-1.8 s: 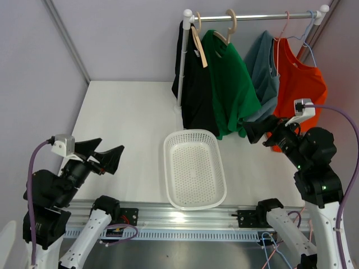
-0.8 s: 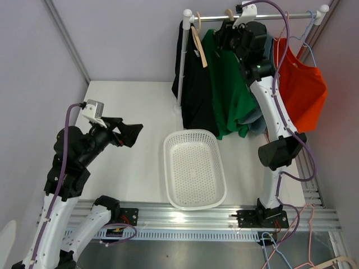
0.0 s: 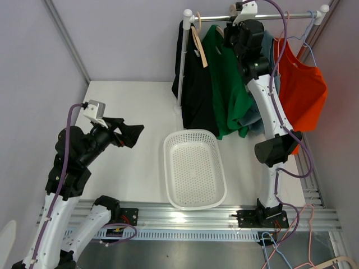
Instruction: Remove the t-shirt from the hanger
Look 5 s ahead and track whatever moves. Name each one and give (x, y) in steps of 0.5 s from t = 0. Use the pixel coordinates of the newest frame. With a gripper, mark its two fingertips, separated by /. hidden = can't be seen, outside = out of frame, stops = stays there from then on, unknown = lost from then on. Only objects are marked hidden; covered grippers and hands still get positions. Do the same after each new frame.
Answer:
green t-shirt: (229, 84) (226, 106) (225, 122) (226, 128) (226, 135) (219, 140) (206, 139) (178, 151) (174, 173) (177, 181) (177, 181)
grey-blue t-shirt: (259, 87) (256, 96) (254, 100) (254, 101) (257, 96) (259, 92) stops
beige rounded hanger: (232, 43) hidden hidden hidden (254, 92) (254, 115) (261, 136) (252, 129) (241, 99) (236, 70) (231, 59)
robot's left gripper: (125, 119)/(144, 125) (164, 117)/(179, 131) (204, 136)/(216, 158) (223, 138)/(223, 138) (209, 166)/(209, 166) (208, 123)/(208, 123) (192, 87)/(192, 87) (171, 78)/(171, 78) (198, 153)/(198, 153) (190, 173)/(203, 175) (191, 146)/(204, 155)
robot's right gripper: (225, 30)/(225, 30) (250, 37)/(250, 37) (252, 58)/(252, 58) (255, 58)/(255, 59) (259, 75)/(259, 75) (230, 85)/(230, 85) (260, 97)/(261, 97) (253, 101)/(254, 101) (241, 69)/(241, 69) (238, 36)/(239, 36) (229, 28)/(230, 28)

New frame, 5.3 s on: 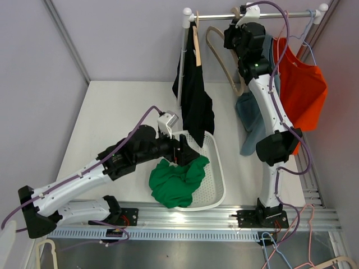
black t-shirt: (194, 90) (194, 90) (194, 90) (195, 89) (195, 86) (201, 82) (210, 108) (208, 117) (210, 128) (209, 145) (187, 115)
light peach hanger: (196, 44) (196, 44) (196, 44) (198, 44) (199, 43) (209, 39) (220, 72) (218, 83) (222, 93) (226, 116) (242, 117)
robot's left gripper: (184, 145)/(199, 154) (180, 138)/(197, 146) (180, 137)/(197, 145) (178, 138)/(195, 146) (177, 139)/(194, 147) (177, 138)/(194, 147) (192, 143)/(206, 163) (218, 151)/(218, 151) (218, 183)/(218, 183) (200, 153)/(200, 153) (182, 89)/(182, 89)
robot's right gripper: (225, 32)/(226, 32) (205, 47)/(219, 46) (196, 42)/(211, 40) (197, 46)/(206, 46) (197, 51)/(199, 51) (207, 43)/(209, 43) (218, 79)/(220, 80) (211, 87)/(213, 88) (219, 83)/(221, 84) (221, 101)/(223, 102) (244, 114)/(246, 114)

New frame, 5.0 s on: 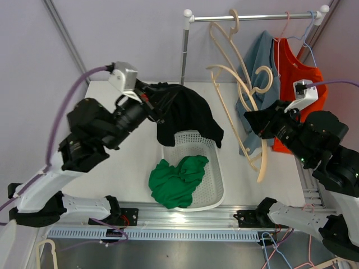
black t-shirt: (185, 112) (184, 120) (175, 116) (178, 145) (182, 174) (179, 183) (179, 183) (180, 182) (182, 182) (191, 181) (187, 175)
light peach hanger: (243, 117) (230, 82) (227, 65) (220, 58) (212, 53) (207, 50) (209, 55) (214, 55) (215, 55) stops
white perforated basket: (193, 171) (193, 171) (193, 171) (193, 171) (193, 171) (193, 171) (191, 170) (191, 170) (193, 171) (205, 176) (199, 169)
robot's left gripper: (180, 87)/(180, 87) (204, 88)/(204, 88) (183, 60)/(183, 60) (177, 68)/(177, 68) (190, 138)/(190, 138) (185, 158)/(187, 158) (177, 127)/(193, 130) (156, 164)/(173, 169) (158, 185)/(174, 191) (173, 181)/(177, 182) (170, 181)/(174, 183)
robot's right gripper: (244, 112)/(247, 112) (226, 76)/(228, 76) (229, 59)/(231, 59) (221, 54)/(223, 54) (206, 44)/(208, 44) (204, 45)/(206, 44) (203, 49)/(218, 49) (243, 39)/(270, 42) (263, 50)/(287, 57) (271, 50)/(288, 56) (272, 53)/(282, 56)

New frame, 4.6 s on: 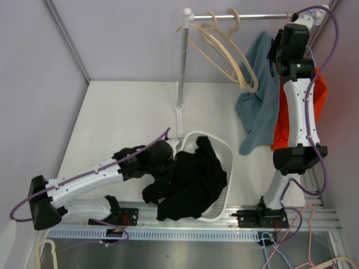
black t-shirt: (190, 180) (185, 173) (181, 169) (178, 167) (178, 167) (179, 167) (179, 168) (181, 167) (181, 166) (181, 163) (185, 161)
grey-blue t-shirt: (259, 92) (259, 92) (257, 94) (253, 98) (254, 96) (253, 98) (253, 98) (252, 100) (251, 102) (251, 101) (256, 94)
orange t-shirt: (297, 94) (297, 94) (294, 95) (287, 98) stops
white perforated basket: (203, 176) (198, 167) (193, 161) (191, 159) (191, 159) (191, 159) (192, 159) (195, 158) (195, 157) (192, 157) (192, 157)
robot's left gripper: (172, 179)/(176, 181) (171, 181)/(174, 183) (160, 169)/(168, 169) (154, 159)/(171, 159) (148, 169)/(165, 170) (159, 175)/(175, 179) (161, 175)/(178, 180) (161, 175)/(177, 180) (164, 167)/(166, 168) (169, 164)/(169, 164) (202, 164)/(202, 164)
robot's right gripper: (275, 52)/(284, 54) (271, 53)/(281, 56) (272, 54)/(278, 56) (276, 54)/(276, 54) (276, 48)/(276, 48) (276, 42)/(284, 45) (274, 41)/(281, 42) (278, 41)/(278, 41) (277, 41)/(277, 41) (277, 41)/(277, 41) (280, 36)/(280, 36)

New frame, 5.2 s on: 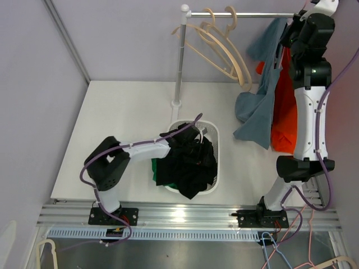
grey-blue t-shirt: (260, 87) (254, 106) (245, 120) (239, 124) (239, 135) (234, 129) (217, 121) (196, 115) (152, 110) (178, 106) (177, 141)
pink wire hanger: (285, 39) (279, 60) (268, 75) (258, 81) (259, 93) (276, 108) (275, 93) (267, 69) (265, 62) (261, 48) (248, 54)
robot's left gripper: (197, 165)/(211, 167) (181, 140)/(198, 149) (215, 155)/(226, 178) (243, 145)/(244, 146) (241, 174)/(241, 174) (230, 109)/(230, 109) (233, 86)/(233, 86) (192, 21)/(192, 21) (175, 6)/(175, 6) (179, 2)/(179, 2) (195, 89)/(195, 89)
robot's right gripper: (290, 28)/(290, 28) (283, 53)/(283, 53) (271, 71)/(271, 71) (260, 75)/(260, 75) (264, 76)/(264, 76) (280, 96)/(280, 96) (272, 78)/(272, 78) (275, 51)/(275, 51) (273, 46)/(273, 46) (263, 32)/(263, 32) (251, 37)/(251, 37)

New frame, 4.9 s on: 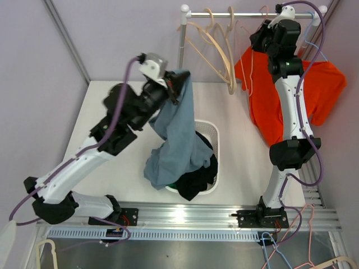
grey-blue t-shirt: (177, 137) (181, 163) (186, 164) (185, 162) stops
orange t-shirt: (285, 94) (285, 94) (285, 94) (285, 94) (285, 94) (276, 89) (277, 90) (277, 90) (275, 87) (275, 92) (272, 99)
blue wire hanger: (301, 48) (301, 48) (301, 48) (301, 48) (301, 48) (294, 43) (296, 44) (296, 44) (293, 42) (296, 43) (294, 46)
robot's left gripper: (189, 71)/(189, 71) (185, 159)/(185, 159) (187, 161)/(200, 162) (165, 141)/(183, 145) (164, 147)/(182, 153) (168, 149)/(186, 157) (170, 154)/(187, 162) (172, 152)/(189, 162) (178, 151)/(195, 161) stops
robot's right gripper: (252, 37)/(252, 37) (247, 42)/(247, 42) (245, 42)/(252, 43) (285, 34)/(307, 42) (308, 43)/(331, 52) (303, 51)/(303, 51) (289, 45)/(311, 52) (305, 36)/(331, 41) (290, 55)/(304, 57) (280, 45)/(295, 45) (285, 42)/(293, 44)

